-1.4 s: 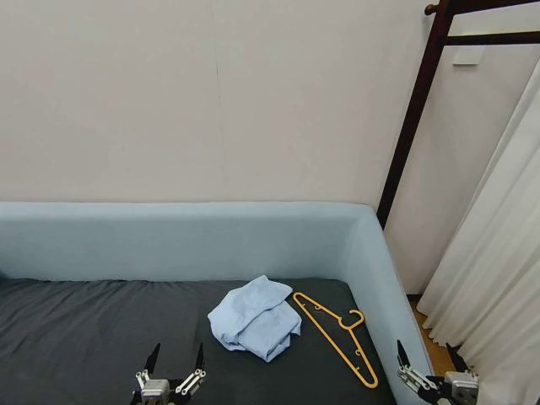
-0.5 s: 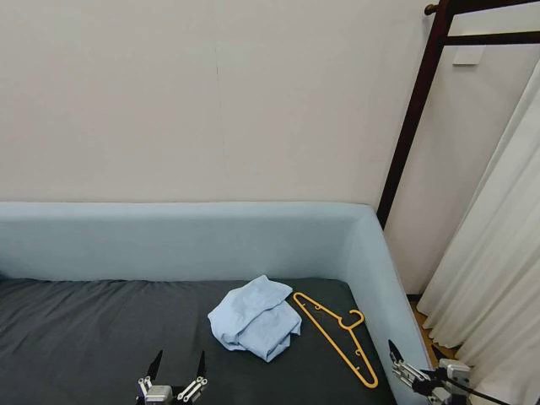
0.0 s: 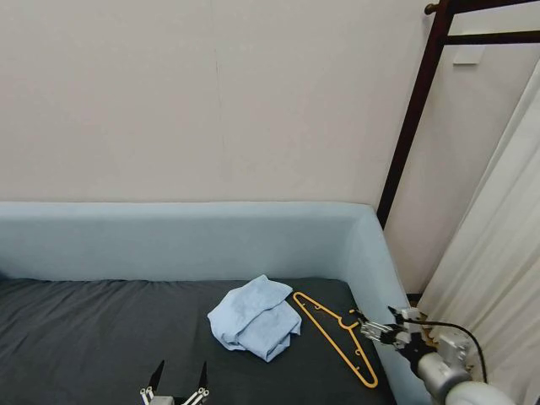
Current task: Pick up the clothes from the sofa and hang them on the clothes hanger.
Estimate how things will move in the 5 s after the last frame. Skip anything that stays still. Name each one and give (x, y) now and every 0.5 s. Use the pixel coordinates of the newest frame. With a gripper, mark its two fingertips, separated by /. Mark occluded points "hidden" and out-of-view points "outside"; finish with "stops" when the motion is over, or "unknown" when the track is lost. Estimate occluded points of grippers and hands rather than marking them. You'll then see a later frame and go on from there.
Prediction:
light blue shirt: (255, 318) (255, 318) (255, 318) (255, 318) (255, 318) (255, 317) (245, 279) (229, 242) (236, 262) (270, 309) (280, 317)
robot's left gripper: (165, 364)/(203, 365) (153, 375)/(193, 373) (144, 382)/(184, 379) (134, 386)/(175, 380) (129, 382)/(170, 375) (133, 383)/(174, 376) (141, 374)/(180, 368) (138, 370)/(178, 362) (134, 373)/(175, 365) (144, 376)/(184, 369) (151, 372)/(189, 371)
robot's right gripper: (388, 310)/(357, 311) (296, 305)/(272, 315) (264, 312)/(241, 323) (254, 323)/(235, 330) (246, 323)/(239, 326) (240, 316)/(240, 316) (246, 226)/(246, 226) (229, 151)/(229, 151) (258, 167)/(258, 167) (316, 276)/(316, 276) (338, 274)/(336, 274)

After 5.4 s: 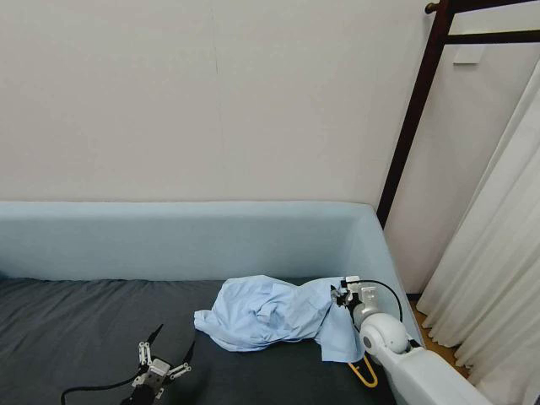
robot's left gripper: (163, 328)/(192, 343) (169, 327)/(182, 349) (190, 315)/(199, 334) (192, 315)/(199, 332) (196, 313)/(201, 325) (201, 320)/(203, 323) (197, 315)/(197, 315) (216, 295)/(216, 295) (230, 262)/(230, 262) (221, 264)/(221, 264) (210, 269)/(210, 269)
robot's right gripper: (347, 286)/(332, 287) (332, 303)/(305, 304) (340, 309)/(313, 309) (348, 307)/(320, 305) (347, 307)/(319, 306) (346, 307)/(318, 305) (346, 311)/(318, 309) (338, 321)/(309, 332) (324, 346)/(296, 362) (296, 342)/(268, 351) (281, 345)/(254, 353)

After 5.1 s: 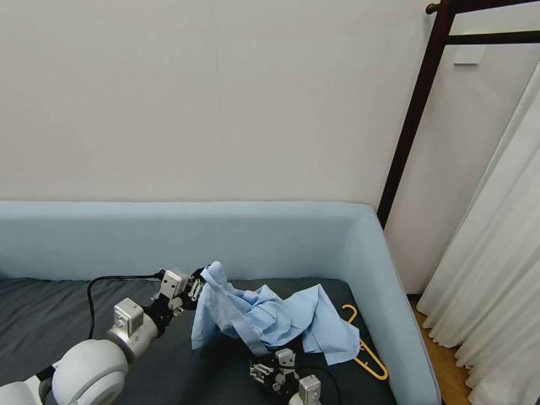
light blue shirt: (273, 316) (273, 316) (271, 312) (273, 298) (291, 262) (285, 237) (287, 234) (297, 270) (287, 343) stops
robot's left gripper: (209, 268)/(210, 268) (210, 267)/(211, 267) (210, 268)/(210, 268) (209, 242)/(210, 242) (237, 177)/(237, 177) (221, 161)/(221, 161) (211, 139)/(211, 139) (211, 163)/(211, 163) (222, 261)/(222, 261) (224, 261)/(224, 261) (215, 277)/(215, 277)
robot's right gripper: (276, 345)/(252, 352) (273, 345)/(263, 347) (282, 338)/(282, 338) (325, 283)/(325, 283) (336, 187)/(336, 187) (338, 155)/(338, 155) (362, 155)/(362, 155) (366, 176)/(366, 176) (307, 275)/(307, 275) (310, 272)/(310, 272) (308, 281)/(308, 281)

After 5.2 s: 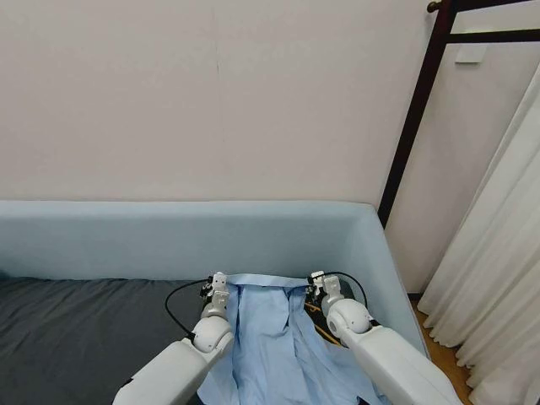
orange clothes hanger: (339, 335) (339, 335) (339, 335) (339, 335) (339, 334) (334, 312) (334, 275) (331, 284) (314, 323) (299, 336) (288, 330)
robot's left gripper: (216, 278)/(216, 278) (225, 279)/(225, 279) (225, 280)/(225, 280) (223, 283)/(223, 283) (222, 282)/(223, 282) (216, 280)/(216, 280) (212, 281)/(212, 281) (208, 277)/(208, 277) (191, 275)/(191, 275) (208, 279)/(208, 279) (220, 282)/(220, 282)
robot's right gripper: (312, 285)/(308, 286) (340, 310)/(323, 318) (360, 318)/(337, 326) (364, 331)/(347, 334) (361, 337)/(356, 337) (355, 321)/(354, 321) (353, 268)/(352, 268) (367, 287)/(366, 288) (352, 326)/(351, 328) (320, 350)/(319, 351) (309, 331)/(308, 333)

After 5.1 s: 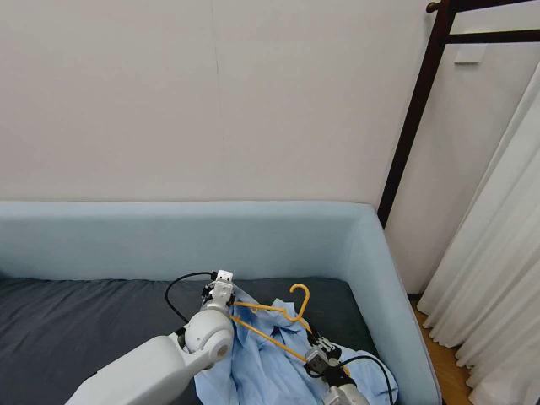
light blue shirt: (283, 354) (283, 353) (285, 346) (285, 340) (285, 334) (284, 330) (281, 330) (277, 329) stops
orange clothes hanger: (285, 329) (292, 315) (292, 296) (292, 281) (293, 271) (293, 264) (289, 263) stops
robot's left gripper: (221, 282)/(222, 282) (231, 287)/(231, 287) (253, 278)/(253, 278) (275, 268)/(275, 268) (281, 274)/(281, 274) (288, 286)/(291, 286) (252, 280)/(272, 288) (221, 226)/(248, 244) (239, 209)/(250, 232) (250, 230)/(256, 252) (250, 243)/(252, 266)
robot's right gripper: (310, 330)/(309, 331) (319, 316)/(318, 317) (314, 294)/(313, 295) (317, 280)/(315, 281) (313, 276)/(312, 277) (316, 259)/(315, 260) (316, 269)/(315, 270) (310, 262)/(309, 263) (316, 260)/(315, 262) stops

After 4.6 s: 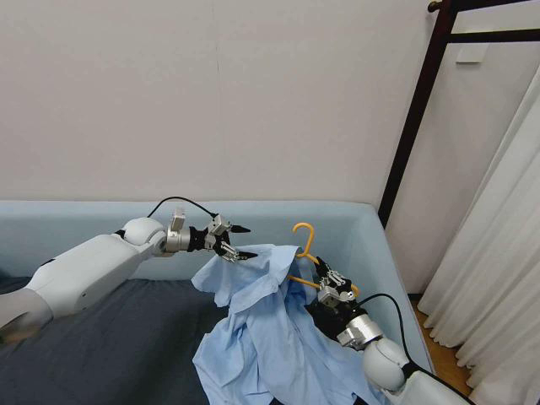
light blue shirt: (277, 329) (275, 330) (276, 330) (276, 330) (276, 328) (276, 318) (275, 306) (277, 303) (278, 302) (278, 305) (278, 310)
orange clothes hanger: (292, 264) (288, 265) (288, 264) (289, 263) (290, 254) (294, 232) (308, 214) (315, 210) (316, 208) (307, 215) (295, 225)
robot's left gripper: (248, 233)/(255, 255) (251, 245)/(253, 267) (254, 255)/(255, 267) (259, 264)/(259, 266) (256, 260)/(256, 261) (257, 245)/(258, 245) (266, 227)/(266, 227) (271, 227)/(271, 228) (272, 225)/(272, 226) (271, 230)/(271, 231) (260, 236)/(260, 237)
robot's right gripper: (319, 261)/(317, 262) (314, 262)/(313, 263) (315, 262)/(313, 263) (315, 262)/(313, 263) (317, 253)/(311, 259) (349, 268)/(323, 283) (342, 295)/(313, 293) (330, 290)/(312, 278) (324, 278)/(316, 270) (318, 272)/(318, 272) (328, 273)/(328, 273)

